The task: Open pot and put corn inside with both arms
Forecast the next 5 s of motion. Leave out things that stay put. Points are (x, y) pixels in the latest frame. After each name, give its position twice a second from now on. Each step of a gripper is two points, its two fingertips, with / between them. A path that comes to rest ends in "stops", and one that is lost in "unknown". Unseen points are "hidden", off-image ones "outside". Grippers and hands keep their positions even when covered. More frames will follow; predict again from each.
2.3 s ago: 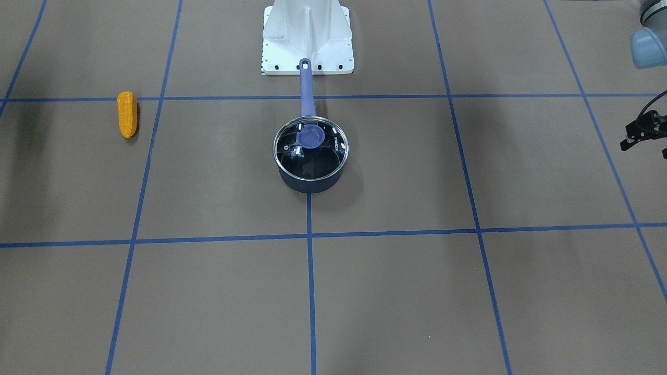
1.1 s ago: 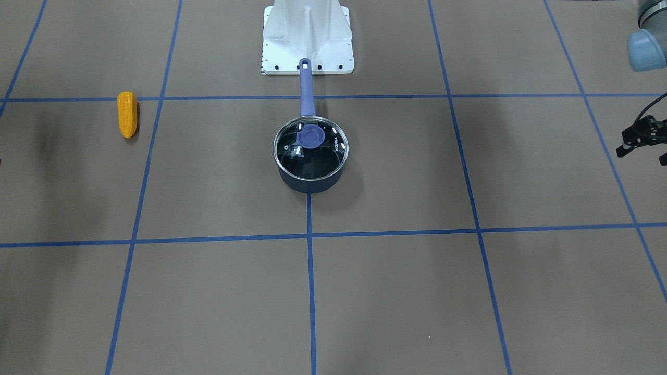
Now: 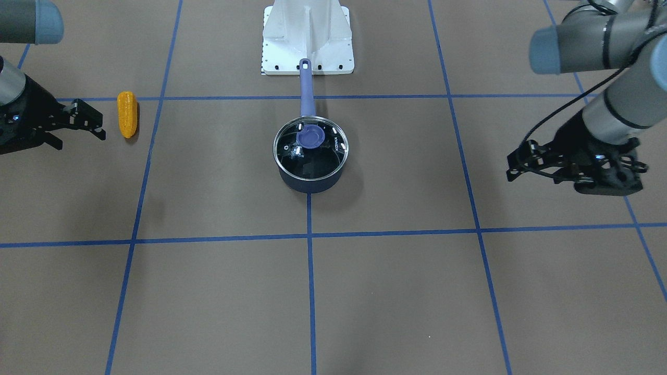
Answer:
yellow corn cob: (127, 114) (127, 114) (127, 114) (127, 114) (127, 114) (127, 114) (128, 114) (128, 115) (129, 115) (137, 118) (143, 120)
robot's left gripper: (553, 180)/(511, 178) (464, 165)/(422, 167) (406, 147)/(364, 150) (364, 131)/(322, 133) (352, 130)/(311, 131) (353, 132)/(313, 133) (355, 133)/(314, 134) (355, 133)/(314, 134) (356, 133)/(316, 135) (352, 133)/(312, 134) (339, 139)/(300, 138)
robot's right gripper: (103, 138)/(62, 147) (115, 133)/(74, 139) (127, 127)/(89, 132) (136, 121)/(99, 126) (145, 113)/(110, 120) (144, 110)/(112, 116) (139, 111)/(113, 115) (138, 111)/(115, 115) (137, 112)/(120, 115) (141, 113)/(126, 116) (155, 117)/(140, 121)

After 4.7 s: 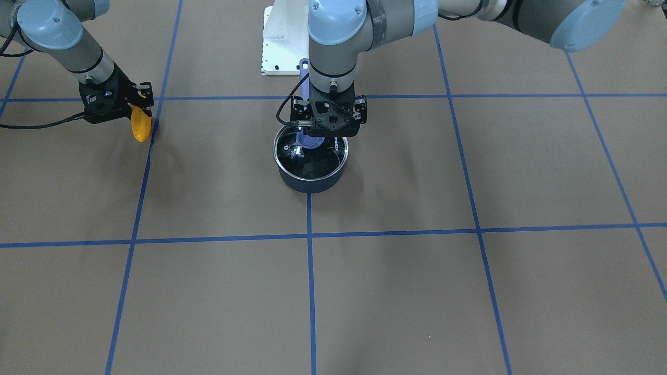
yellow corn cob: (141, 119) (144, 121) (146, 122) (145, 123) (145, 123) (145, 123) (166, 122) (204, 120) (256, 121) (290, 139) (322, 156)
glass lid with blue knob: (311, 147) (311, 147) (311, 147) (311, 147) (311, 147) (311, 147) (317, 152) (333, 160) (370, 166) (398, 171) (427, 175)
robot's left gripper: (347, 133)/(308, 134) (337, 140)/(298, 139) (331, 135)/(293, 135) (330, 136)/(294, 136) (326, 137)/(296, 137) (324, 138)/(298, 137) (327, 139)/(299, 138) (347, 148)/(318, 147) (387, 154)/(358, 151) (420, 161)/(391, 157) (444, 165)/(414, 160)
robot's right gripper: (149, 115)/(134, 119) (155, 117)/(140, 121) (155, 117)/(140, 121) (155, 118)/(139, 122) (154, 118)/(139, 122) (154, 118)/(139, 122) (166, 116)/(152, 121) (215, 112)/(199, 118) (264, 113)/(248, 119) (310, 144)/(294, 150) (326, 140)/(296, 152)

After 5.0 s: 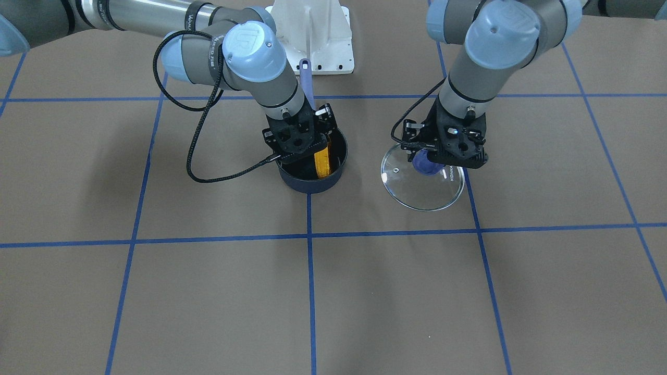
glass lid with blue knob: (423, 175) (472, 179) (507, 183) (511, 188) stops
robot's left gripper: (441, 164)/(412, 160) (491, 172)/(463, 167) (531, 176)/(505, 169) (538, 184)/(513, 177) (536, 184)/(510, 178) (549, 186)/(514, 178) (614, 191)/(574, 184) (660, 174)/(620, 168) outside/(629, 163) outside/(642, 160) outside/(650, 159)
robot's right gripper: (325, 142)/(297, 153) (321, 136)/(283, 150) (313, 141)/(274, 156) (310, 142)/(271, 156) (310, 142)/(271, 156) (306, 147)/(265, 162) (259, 181)/(214, 192) (182, 209)/(134, 212) (73, 219)/(20, 222) outside outside

